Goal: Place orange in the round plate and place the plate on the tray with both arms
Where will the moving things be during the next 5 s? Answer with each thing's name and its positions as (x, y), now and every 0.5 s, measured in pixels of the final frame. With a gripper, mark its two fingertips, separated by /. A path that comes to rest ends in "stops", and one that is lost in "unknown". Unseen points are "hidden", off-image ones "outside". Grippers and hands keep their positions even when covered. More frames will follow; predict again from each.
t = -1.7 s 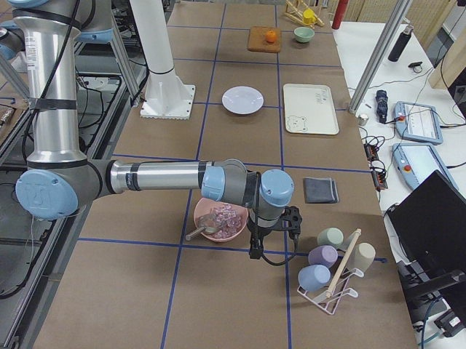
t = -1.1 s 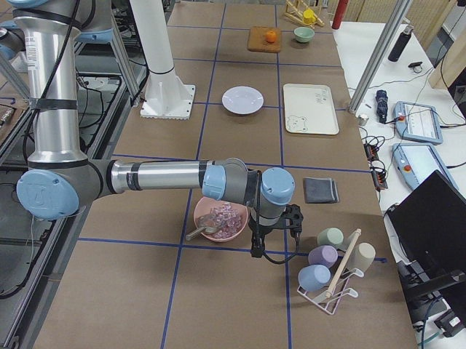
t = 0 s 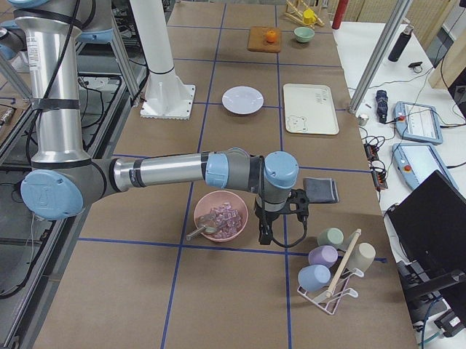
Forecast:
orange: (271, 36) (271, 36) (271, 36) (271, 36) (271, 36) (271, 36) (271, 38) (272, 44) (258, 64) (246, 84) (245, 94)
robot's left gripper: outside (269, 9)/(269, 17) (272, 24)/(273, 30) (272, 30)/(272, 37) (270, 32)/(271, 40) (268, 36)/(268, 43) (272, 37)/(272, 42) (270, 45)/(272, 51) (252, 67)/(255, 74) (242, 87)/(245, 95) (243, 97)/(245, 104)

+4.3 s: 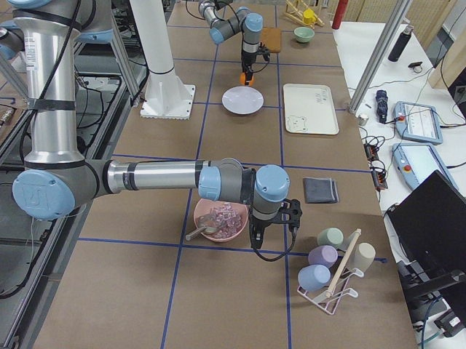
orange: (247, 79) (245, 91) (245, 96) stops
robot's left gripper: (244, 78)/(247, 85) (242, 94)/(245, 102) (243, 97)/(245, 104) (242, 92)/(245, 101) (262, 70)/(263, 78) (283, 39)/(285, 48) (291, 10)/(290, 19) (290, 5)/(289, 14) stops
robot's right gripper: (258, 216)/(255, 242) (258, 217)/(255, 242) (257, 217)/(255, 243) (258, 215)/(256, 241) (263, 188)/(262, 211) (275, 139)/(275, 159) (269, 107)/(266, 124) (261, 101)/(258, 118) (256, 102)/(252, 118) (251, 101)/(247, 117) (249, 102)/(245, 118)

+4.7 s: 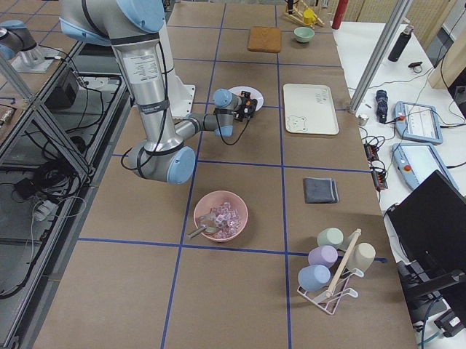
orange: (245, 99) (245, 99) (245, 98) (246, 98) (246, 97) (248, 95) (252, 92) (258, 88) (269, 82) (281, 79) (293, 87)
white round plate: (242, 100) (243, 100) (243, 100) (244, 99) (244, 98) (245, 97) (247, 93) (251, 89) (263, 83) (275, 80) (286, 87)
robot's right gripper: (250, 101)/(246, 117) (248, 102)/(243, 118) (247, 101)/(241, 116) (246, 101)/(240, 116) (245, 99)/(239, 115) (244, 101)/(242, 108) (245, 99)/(243, 103) (246, 96)/(246, 98) (254, 91)/(253, 92) (278, 89)/(278, 91) (300, 97)/(299, 99)

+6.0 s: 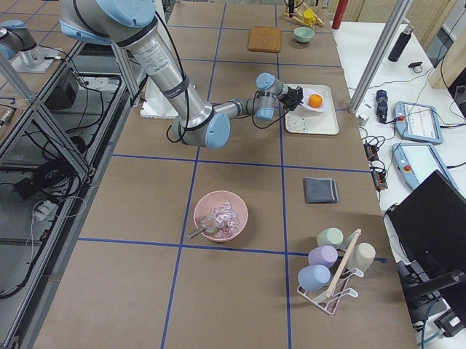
robot's left gripper: (289, 9)/(289, 18) (289, 8)/(289, 17) (289, 8)/(289, 17) (285, 6)/(284, 15) outside/(275, 7) outside/(265, 2) outside/(258, 2) outside stops
robot's right gripper: (302, 104)/(301, 105) (300, 106)/(294, 113) (292, 109)/(284, 123) (286, 125)/(281, 140) (277, 158)/(279, 175) (263, 207)/(266, 232) (256, 228)/(258, 255) (249, 240)/(250, 267) (251, 239)/(251, 266) (255, 234)/(255, 262) (255, 234)/(254, 261)

